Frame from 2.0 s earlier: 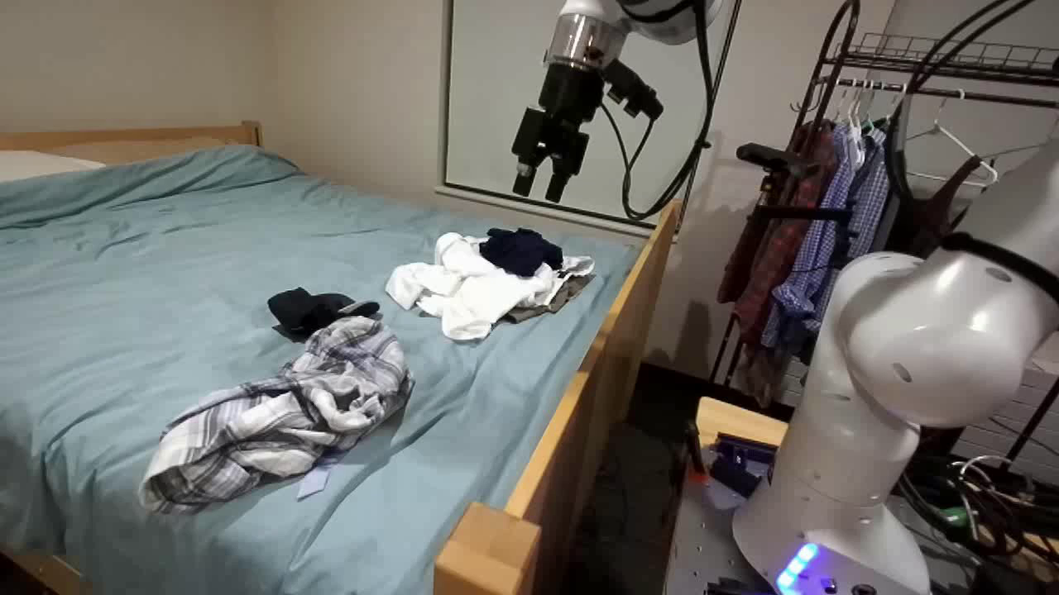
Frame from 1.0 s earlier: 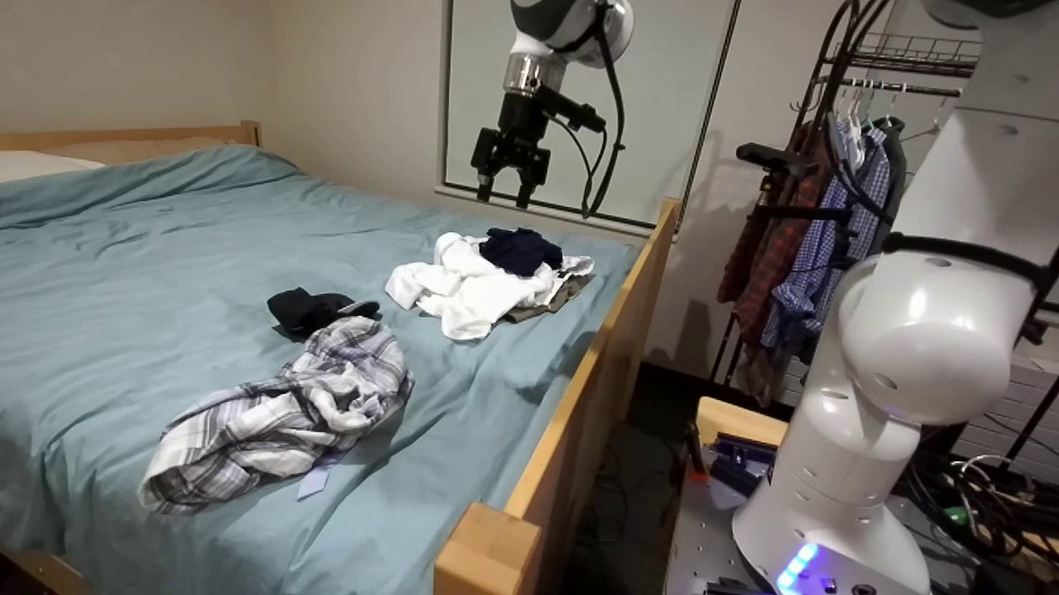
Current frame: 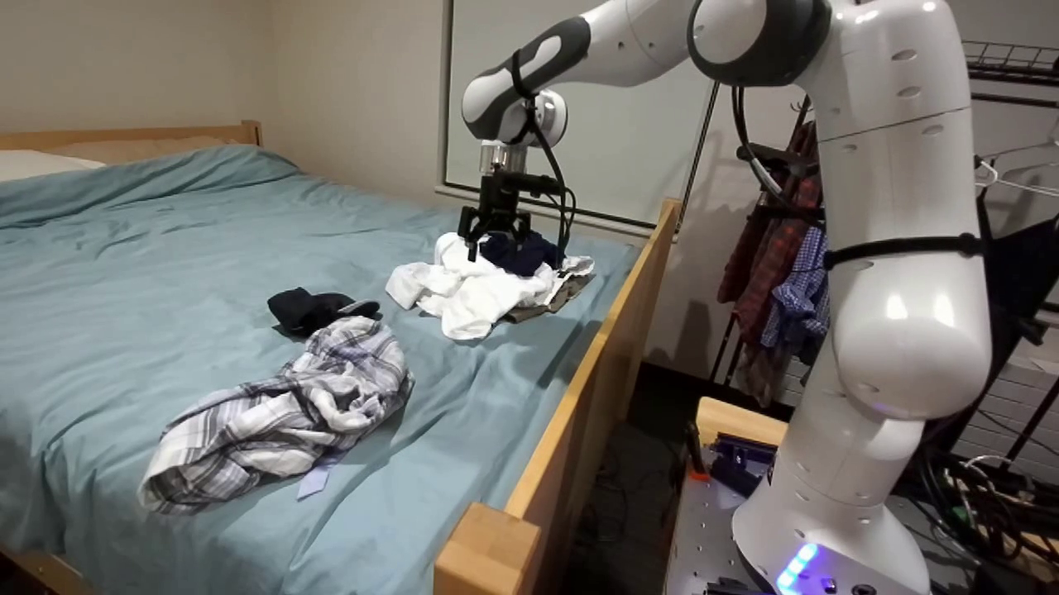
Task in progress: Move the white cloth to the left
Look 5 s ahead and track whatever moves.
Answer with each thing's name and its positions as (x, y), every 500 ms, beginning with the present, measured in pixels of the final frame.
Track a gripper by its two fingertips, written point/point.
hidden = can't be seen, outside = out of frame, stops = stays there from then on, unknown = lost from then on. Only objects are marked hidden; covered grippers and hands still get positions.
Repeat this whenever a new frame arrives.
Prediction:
gripper: (512, 262)/(475, 262) (502, 265)/(463, 262) (505, 271)/(467, 266) (496, 289)/(460, 284) (493, 303)/(461, 297) (479, 307)/(453, 300) (468, 305)/(457, 302) (463, 300)/(462, 299) (452, 243)/(450, 242) (435, 200)/(428, 199) (469, 201)/(441, 197)

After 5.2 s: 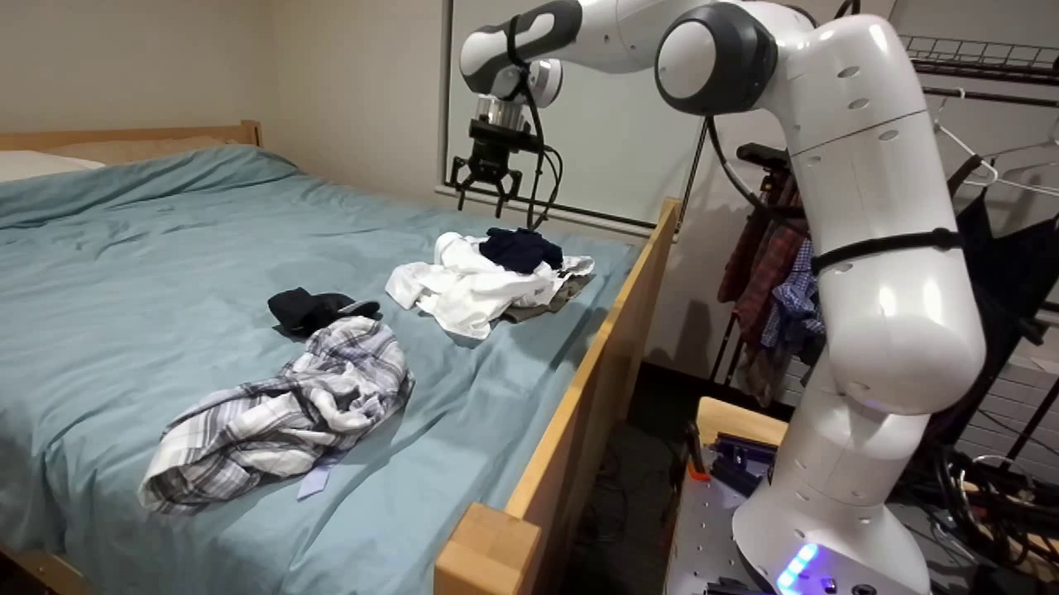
white cloth: (468, 288) (468, 288) (468, 288) (468, 288) (468, 288) (468, 287) (462, 284) (450, 278) (425, 260) (405, 243) (404, 245)
dark navy garment: (521, 251) (521, 251) (521, 251) (521, 251) (521, 251) (521, 251) (520, 250) (515, 247) (500, 250) (498, 268) (496, 268)
gripper: (497, 217)/(463, 211) (506, 256)/(470, 247) (488, 275)/(458, 265) (495, 291)/(470, 281) (495, 299)/(473, 290) (487, 296)/(476, 292) (479, 293)/(477, 292) (457, 264)/(454, 263) (419, 219)/(416, 218) (410, 190)/(407, 189) (406, 193)/(402, 193)

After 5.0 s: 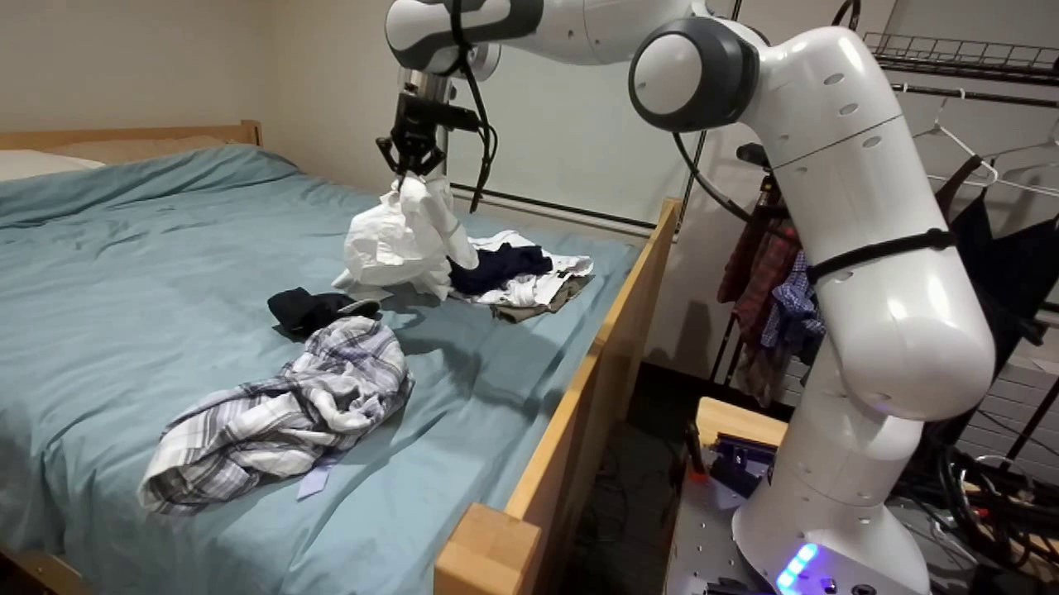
white cloth: (404, 245) (350, 201) (308, 145) (280, 140) (269, 190) (269, 269) (299, 328) (315, 347) (322, 355) (329, 360) (329, 360)
gripper: (406, 193)/(402, 193) (344, 126)/(340, 126) outside outside (260, 18)/(256, 20) (230, 169)/(227, 172) (335, 270)/(334, 273) (378, 293)/(367, 310) (382, 252)/(353, 279) (445, 212)/(407, 218) (479, 201)/(440, 200)

